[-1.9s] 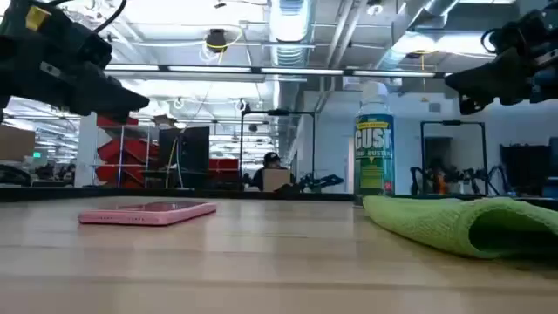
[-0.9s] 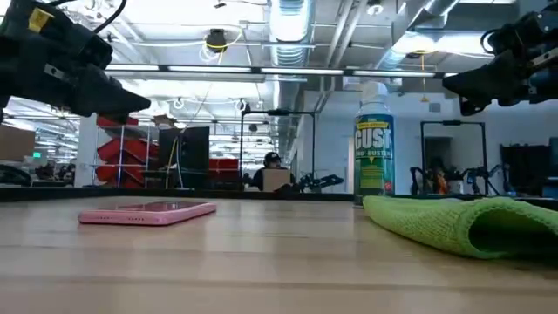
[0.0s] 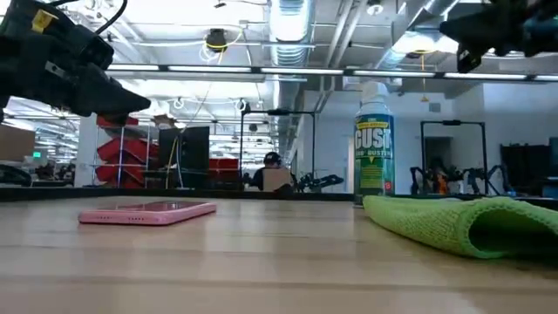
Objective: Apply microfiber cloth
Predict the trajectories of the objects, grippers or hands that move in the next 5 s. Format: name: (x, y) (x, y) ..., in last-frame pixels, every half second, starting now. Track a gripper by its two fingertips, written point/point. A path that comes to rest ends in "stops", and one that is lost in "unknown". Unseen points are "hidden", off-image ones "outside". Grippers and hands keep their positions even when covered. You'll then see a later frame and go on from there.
pink smartphone: (149, 212) (149, 212) (149, 212) (149, 212) (149, 212) (149, 212) (149, 212) (149, 212) (149, 212) (146, 211) (167, 212)
left gripper: (150, 102)/(146, 105) (150, 102)/(146, 105) (150, 102)/(146, 105) (150, 102)/(146, 104) (150, 101)/(146, 104) (150, 101)/(146, 104) (149, 100)/(146, 103) (148, 98)/(144, 101) (145, 97)/(151, 107) (146, 104)/(155, 117) (147, 104)/(156, 116)
right gripper: (439, 26)/(441, 30) (364, 0)/(367, 1) (313, 39)/(315, 43) (255, 82)/(258, 85) (197, 125)/(201, 127) (205, 145)/(208, 146) (204, 145)/(207, 146) (212, 102)/(216, 102) (175, 142)/(178, 143) (129, 200)/(133, 200) (150, 202)/(153, 202)

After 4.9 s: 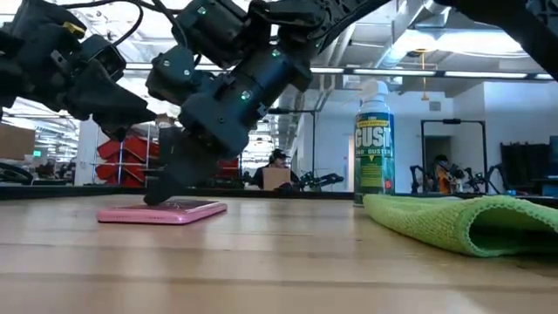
pink smartphone: (164, 212) (181, 213) (216, 213) (258, 215) (278, 215) stops
left gripper: (146, 104)/(156, 116) (147, 105)/(156, 117) (147, 105)/(155, 117) (147, 105)/(156, 117) (152, 104)/(160, 118) (160, 101)/(166, 119) (186, 132)/(182, 143) (205, 158)/(196, 171) (211, 167)/(203, 189) (216, 176)/(204, 197) (220, 183)/(207, 203)
right gripper: (146, 201)/(150, 201) (164, 203)/(167, 203) (198, 204)/(202, 203) (237, 205)/(240, 204) (269, 122)/(271, 120) (342, 124)/(341, 122) (348, 154)/(346, 151) (330, 162)/(329, 159) (337, 184)/(336, 181) (338, 196)/(336, 193) (334, 215)/(331, 211)

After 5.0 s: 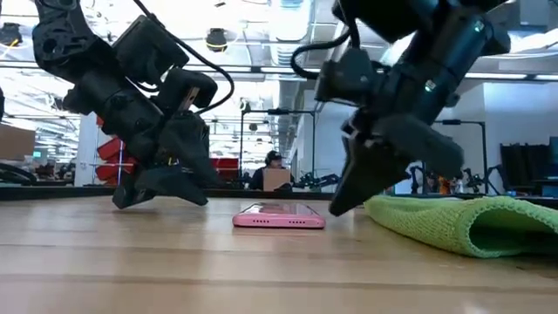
pink smartphone: (279, 215) (279, 215) (279, 215) (279, 215) (279, 215) (279, 215) (279, 215) (279, 215) (260, 215) (241, 214) (239, 214)
left gripper: (220, 183)/(207, 203) (227, 174)/(218, 192) (243, 160)/(236, 174) (228, 175)/(218, 196) (262, 163)/(244, 190) (233, 175)/(217, 208) (236, 182)/(218, 210) (240, 188)/(220, 212) (239, 181)/(227, 212) (242, 188)/(224, 210) (247, 186)/(229, 210)
right gripper: (334, 215)/(331, 211) (336, 214)/(333, 210) (338, 214)/(335, 210) (336, 211)/(332, 208) (332, 208)/(327, 205) (333, 209)/(329, 206) (332, 210)/(328, 206) (330, 209)/(326, 206) (308, 219)/(303, 215) (291, 217)/(287, 214) (292, 218)/(288, 214)

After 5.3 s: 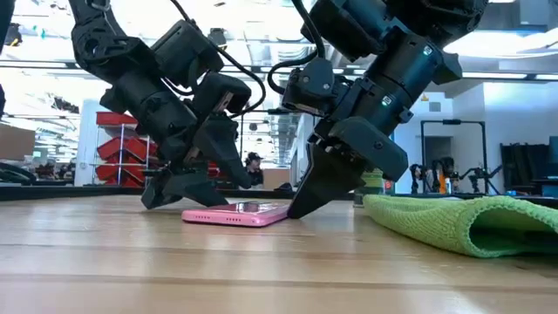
pink smartphone: (238, 214) (235, 213) (247, 186) (245, 178) (261, 165) (270, 152) (262, 144) (258, 146) (257, 145) (259, 140) (261, 134)
left gripper: (249, 186)/(232, 209) (251, 185)/(234, 208) (262, 166)/(249, 181) (265, 160)/(255, 165) (278, 151)/(268, 152) (284, 140)/(273, 140) (276, 130)/(265, 130) (272, 137)/(262, 137) (271, 137)/(261, 137) (272, 131)/(263, 131) (273, 125)/(264, 125)
right gripper: (293, 218)/(289, 215) (291, 218)/(287, 215) (269, 212)/(266, 208) (276, 213)/(273, 210) (299, 163)/(296, 159) (314, 130)/(311, 126) (309, 135)/(307, 130) (294, 106)/(293, 93) (287, 93)/(286, 77) (291, 101)/(288, 87) (284, 88)/(286, 85)

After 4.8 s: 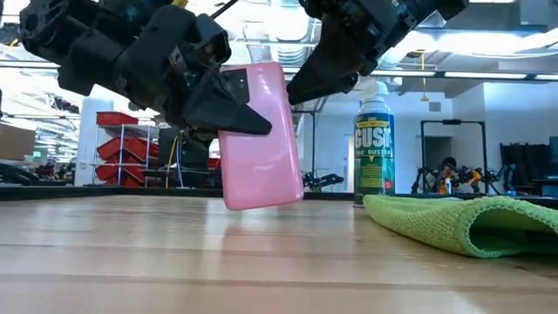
pink smartphone: (258, 137) (264, 130) (267, 122) (266, 112) (255, 95) (244, 77) (245, 65) (254, 56) (262, 51) (260, 72) (255, 87)
left gripper: (270, 128)/(262, 128) (277, 120)/(267, 120) (279, 113)/(269, 113) (279, 103)/(269, 104) (270, 85)/(260, 87) (261, 68)/(252, 70) (262, 57)/(253, 60) (269, 50)/(261, 53) (275, 48)/(266, 51) (272, 68)/(265, 70) (267, 85)/(260, 85)
right gripper: (290, 102)/(287, 88) (276, 68)/(285, 79) (274, 63)/(282, 68) (273, 58)/(279, 58) (276, 49)/(282, 52) (279, 41)/(284, 45) (306, 40)/(310, 44) (348, 44)/(351, 47) (398, 41)/(402, 44) (427, 99)/(431, 102) (408, 138)/(410, 102)

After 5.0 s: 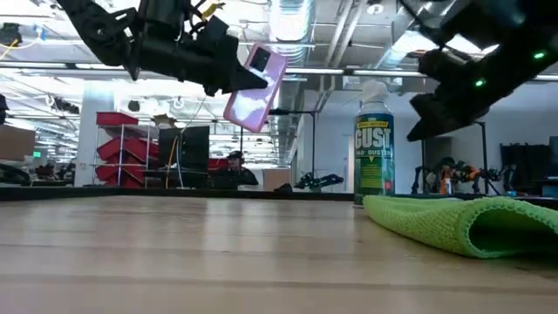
pink smartphone: (255, 87) (254, 90) (252, 93) (250, 96) (248, 96) (247, 98) (248, 97) (245, 85) (238, 67) (239, 64) (244, 67)
green air duster can: (374, 147) (372, 146) (370, 146) (364, 144) (360, 143) (349, 140) (340, 137) stops
left gripper: (267, 85)/(260, 85) (265, 88)/(258, 88) (263, 90)/(257, 91) (260, 93)/(254, 94) (258, 93)/(252, 94) (258, 94)/(251, 95) (258, 94)/(252, 95) (256, 83)/(250, 84) (249, 63)/(243, 65) (250, 61)/(244, 62) (255, 64)/(249, 65)
right gripper: (408, 138)/(410, 102) (395, 133)/(394, 107) (382, 129)/(379, 111) (373, 125)/(370, 114) (369, 121)/(366, 111) (354, 127)/(351, 115) (342, 99)/(341, 94) (332, 61)/(335, 64) (322, 55)/(324, 58) (319, 58)/(322, 60) (319, 59)/(321, 61)

